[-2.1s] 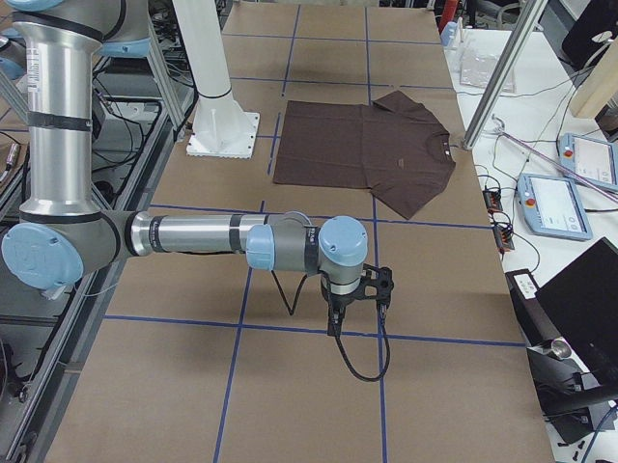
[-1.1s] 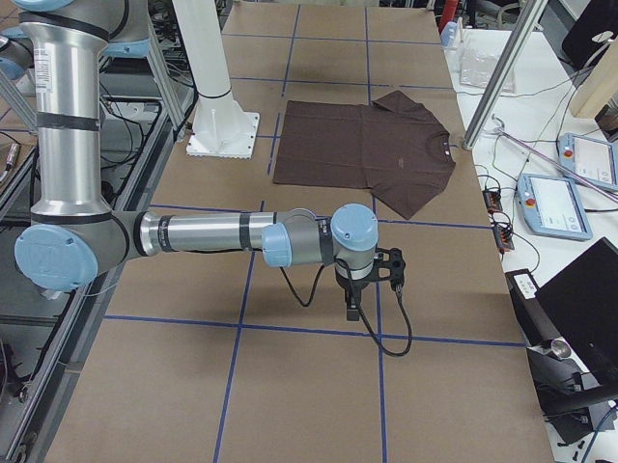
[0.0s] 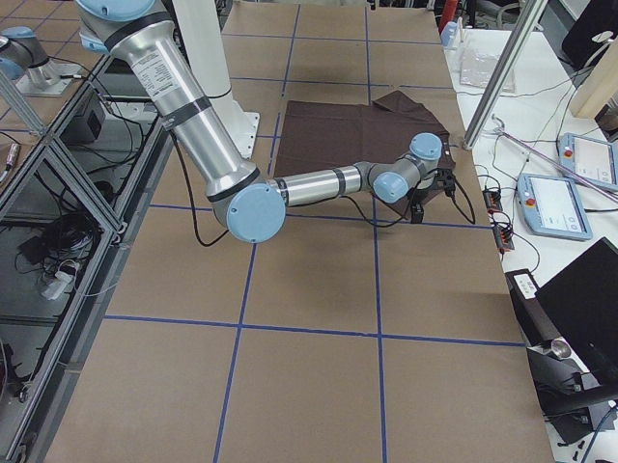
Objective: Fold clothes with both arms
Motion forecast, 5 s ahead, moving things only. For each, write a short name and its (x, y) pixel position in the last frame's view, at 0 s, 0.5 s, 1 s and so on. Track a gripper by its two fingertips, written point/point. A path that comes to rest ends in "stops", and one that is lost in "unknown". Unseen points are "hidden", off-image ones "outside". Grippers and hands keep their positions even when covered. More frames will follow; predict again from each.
robot's right gripper: (410, 201)/(414, 223) (408, 202)/(411, 222) (406, 204)/(409, 224) (407, 205)/(409, 223) (407, 212)/(408, 219) (408, 213)/(408, 214) (408, 212)/(408, 217) (406, 205)/(409, 223) (404, 206)/(407, 225) (404, 209)/(407, 223) (408, 211)/(408, 211)

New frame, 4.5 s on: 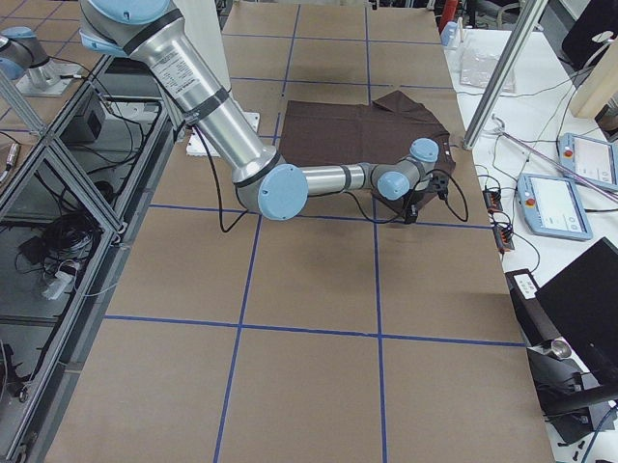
robot's left gripper: (382, 2)/(374, 11) (381, 2)/(374, 11) (381, 2)/(374, 11) (381, 2)/(374, 11) (382, 2)/(374, 11) (384, 2)/(376, 11) (393, 22)/(390, 30) (390, 66)/(390, 74) (393, 82)/(395, 91) (398, 83)/(400, 93) (399, 84)/(401, 95)
robot's right gripper: (405, 209)/(407, 222) (408, 210)/(408, 211) (415, 188)/(415, 188) (417, 157)/(417, 157) (411, 146)/(411, 147) (409, 143)/(412, 154) (399, 141)/(400, 159) (380, 148)/(380, 167) stops

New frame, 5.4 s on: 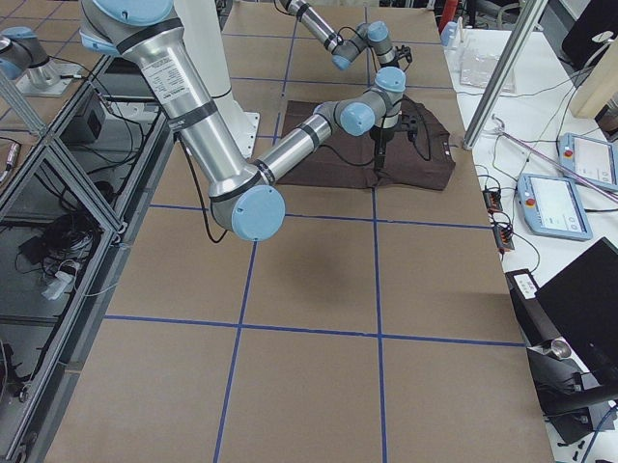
robot's left gripper: (398, 86)/(400, 97) (398, 88)/(399, 97) (398, 91)/(399, 97) (399, 94)/(399, 94) (402, 90)/(402, 90) (397, 108)/(397, 109) (393, 124)/(393, 124) (392, 120)/(395, 127) (372, 103)/(373, 112) (352, 77)/(350, 86) (349, 72)/(346, 79)
robot's right gripper: (377, 150)/(377, 170) (377, 150)/(377, 170) (378, 150)/(377, 170) (378, 151)/(377, 171) (378, 151)/(377, 171) (378, 152)/(377, 172) (378, 153)/(377, 172) (377, 152)/(377, 172) (361, 150)/(359, 169) (323, 158)/(318, 177) (290, 164)/(283, 182)

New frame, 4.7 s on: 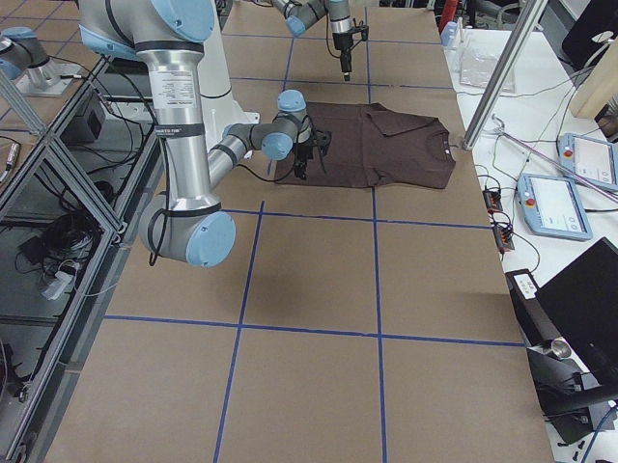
robot's left gripper: (349, 73)/(347, 81) (349, 71)/(346, 79) (349, 71)/(346, 79) (349, 71)/(347, 79) (349, 71)/(347, 79) (347, 73)/(345, 81) (318, 91)/(321, 99) (297, 97)/(301, 107) (286, 92)/(291, 102) (284, 96)/(289, 106) (285, 99)/(290, 109)
robot's right gripper: (309, 160)/(303, 179) (286, 166)/(278, 184) (283, 170)/(275, 187) (281, 175)/(275, 186) (279, 179)/(277, 181) (279, 176)/(279, 177) (285, 167)/(285, 168) (289, 161)/(289, 162) stops

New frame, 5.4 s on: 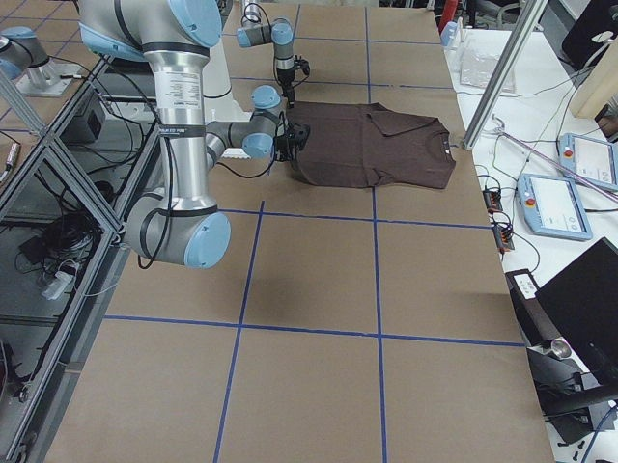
dark brown T-shirt: (367, 146) (367, 146) (367, 146) (367, 146) (362, 143) (357, 141) (350, 141) (343, 141) (348, 140) (355, 140) (363, 139)
robot's left gripper: (286, 98)/(291, 109) (288, 99)/(293, 108) (289, 102)/(292, 108) (290, 104)/(291, 105) (290, 103)/(290, 104) (282, 90)/(283, 90) (264, 80)/(264, 80) (270, 78)/(270, 78) (312, 73)/(312, 74) (344, 75)/(344, 75) (367, 82)/(367, 82)
robot's right gripper: (291, 160)/(290, 160) (291, 160)/(290, 161) (291, 160)/(290, 161) (291, 161)/(290, 161) (290, 160)/(290, 160) (279, 156)/(278, 156) (250, 145)/(250, 146) (270, 144)/(269, 144) (313, 142)/(313, 142) (351, 142)/(350, 142) (379, 153)/(378, 153)

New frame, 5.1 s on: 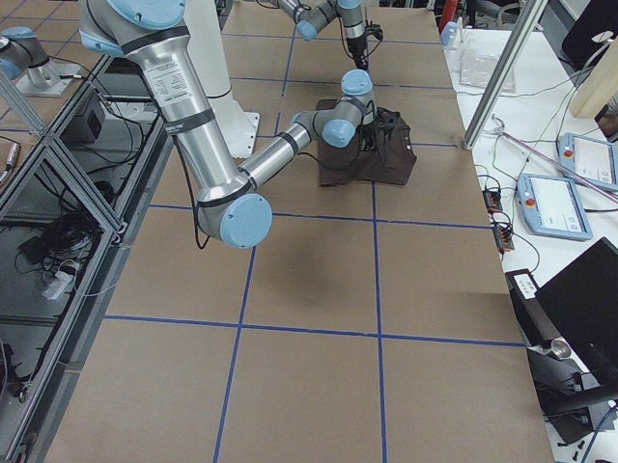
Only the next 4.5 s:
robot's left gripper: (370, 83)/(370, 84) (381, 92)/(381, 93) (386, 93)/(386, 93) (391, 96)/(392, 97) (393, 97)/(393, 98) (393, 97)/(394, 98) (394, 96)/(395, 99) (391, 90)/(398, 98) stops
robot's right gripper: (382, 155)/(382, 156) (391, 163)/(390, 164) (396, 169)/(395, 169) (400, 165)/(399, 165) (403, 165)/(403, 166) (404, 165)/(404, 166) (405, 165)/(403, 168) (397, 155)/(390, 171) (352, 170)/(344, 188) (339, 174)/(332, 191)

